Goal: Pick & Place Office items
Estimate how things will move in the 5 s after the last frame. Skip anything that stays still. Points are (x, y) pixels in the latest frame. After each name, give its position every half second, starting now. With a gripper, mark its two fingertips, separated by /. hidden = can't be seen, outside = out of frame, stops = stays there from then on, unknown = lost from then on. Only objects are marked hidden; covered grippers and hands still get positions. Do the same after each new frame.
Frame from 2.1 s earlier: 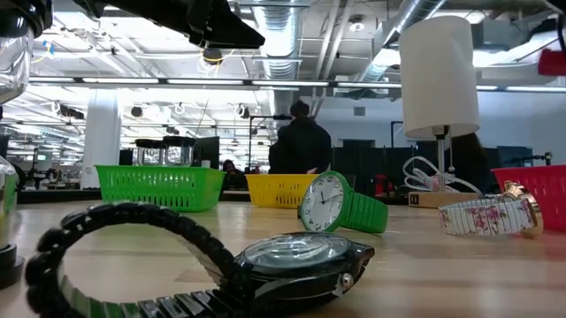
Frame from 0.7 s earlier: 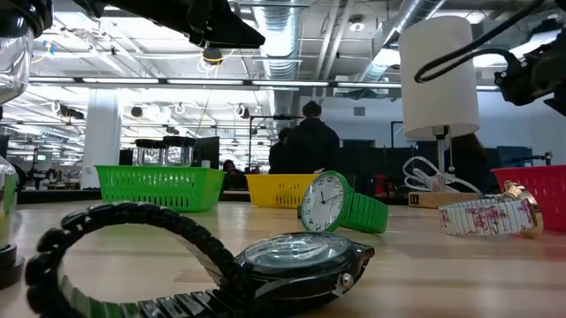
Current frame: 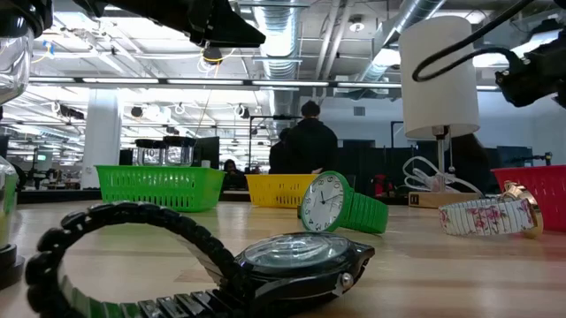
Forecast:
robot's left gripper: (260, 42)/(264, 40) (260, 40)/(264, 37) (261, 37)/(265, 34) (261, 37)/(266, 33) (261, 35)/(266, 31) (261, 36)/(267, 28) outside outside outside outside (94, 64)/outside
robot's right gripper: outside outside outside outside (483, 25)/(463, 55) outside (418, 34)/(408, 47) (361, 62)/(361, 71) (327, 55)/(327, 65) (311, 70)/(312, 77) (312, 74)/(313, 81)

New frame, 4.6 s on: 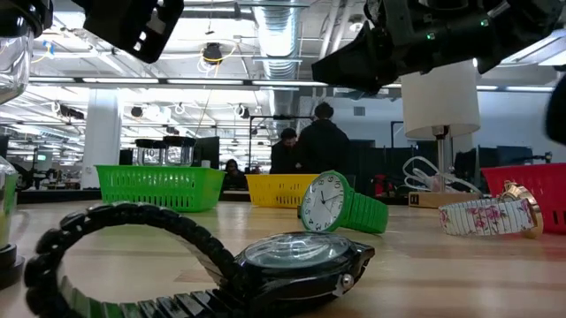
hourglass with yellow sand: (4, 141) (4, 141) (4, 141) (13, 145) (128, 105) (175, 109) (223, 113) (202, 157) (195, 170) stops
robot's left gripper: outside (96, 62)/outside (54, 48)/outside (59, 46)/outside (190, 23)/outside (239, 37)/(223, 18) (236, 90)/(233, 82) (216, 135)/(214, 129) (206, 149)/(207, 144) (210, 103)/(209, 93) (209, 48)/(196, 29)
robot's right gripper: (311, 70)/(312, 78) (312, 74)/(313, 81) (312, 74)/(313, 81) (312, 74)/(313, 81) (312, 76)/(313, 83) (313, 79)/(314, 85) (314, 84)/(315, 90) (315, 85)/(315, 90) (314, 86)/(315, 92) (318, 96)/(317, 104) (342, 81)/(332, 93)

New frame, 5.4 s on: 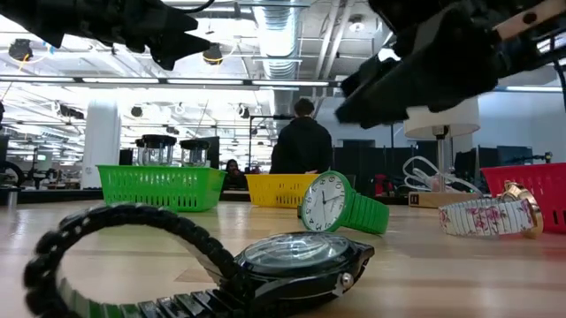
green wristwatch: (342, 206) (327, 180) (312, 155) (310, 122) (303, 158) (299, 186) (298, 192) stops
robot's left gripper: (210, 44)/(198, 27) (210, 41)/(199, 25) (210, 41)/(199, 24) (210, 40)/(199, 24) (210, 39)/(199, 23) (210, 39)/(200, 22) (210, 39)/(200, 22) (210, 39)/(200, 22) (210, 37)/(200, 20) (211, 33)/(201, 15) (211, 31)/(201, 13)
robot's right gripper: (362, 108)/(339, 120) (360, 235)/(340, 232) (318, 199)/(316, 199) (289, 113)/(290, 113) (292, 171)/(293, 171) (289, 173)/(293, 173) (290, 172)/(297, 171) (308, 133)/(322, 139) (307, 168)/(331, 176) (310, 195)/(338, 200) (310, 199)/(339, 204)

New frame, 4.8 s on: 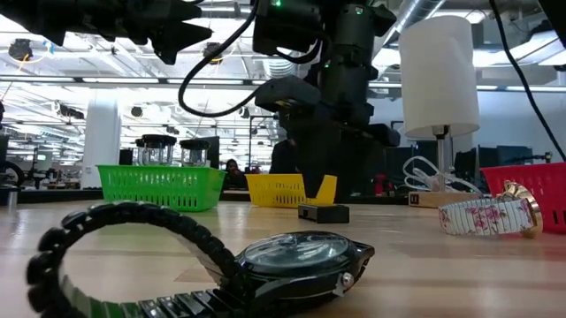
small black rectangular device: (324, 214) (317, 214) (316, 214) (316, 214) (318, 213) (317, 213) (350, 193) (411, 97) (515, 37) hidden hidden
robot's right gripper: (313, 196)/(340, 201) (306, 204)/(336, 208) (292, 200)/(321, 205) (298, 207)/(326, 210) (307, 217)/(333, 218) (312, 217)/(325, 217) (356, 197)/(360, 196) (417, 103)/(412, 108) (564, 44)/(550, 58) outside outside

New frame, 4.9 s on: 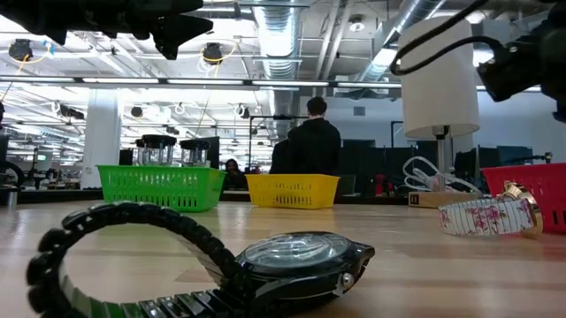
floral band wristwatch: (493, 213) (493, 213) (493, 213) (496, 213) (496, 214) (496, 215) (496, 215) (490, 215) (471, 213) (442, 211) (405, 199)
robot's right gripper: outside (516, 126)/(523, 149) (463, 135)/(451, 159) (495, 219)/(477, 228) (493, 249)/(479, 250) (481, 247)/(473, 249) (483, 248)/(475, 250) (467, 246)/(464, 249) (442, 243)/(444, 246) (418, 236)/(418, 240) (356, 221)/(355, 221)

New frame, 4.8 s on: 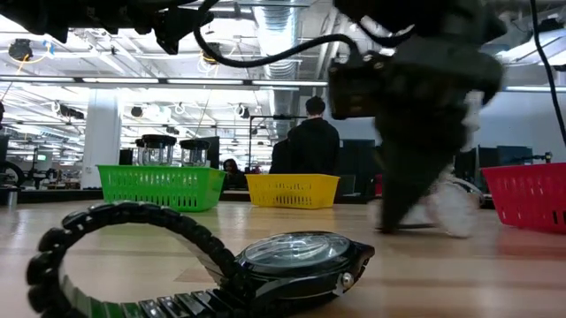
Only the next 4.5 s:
floral band wristwatch: (424, 210) (375, 181) (326, 152) (309, 136) (312, 129) (306, 153) (299, 163) (300, 174) (303, 185) (303, 188)
robot's right gripper: (381, 229)/(380, 231) (298, 185)/(299, 185) (276, 178)/(276, 178) (291, 100)/(292, 100) (295, 122)/(296, 121) (293, 147)/(294, 146) (286, 152)/(286, 152) (285, 164)/(286, 165) (298, 177)/(300, 178) (300, 174)/(304, 175)

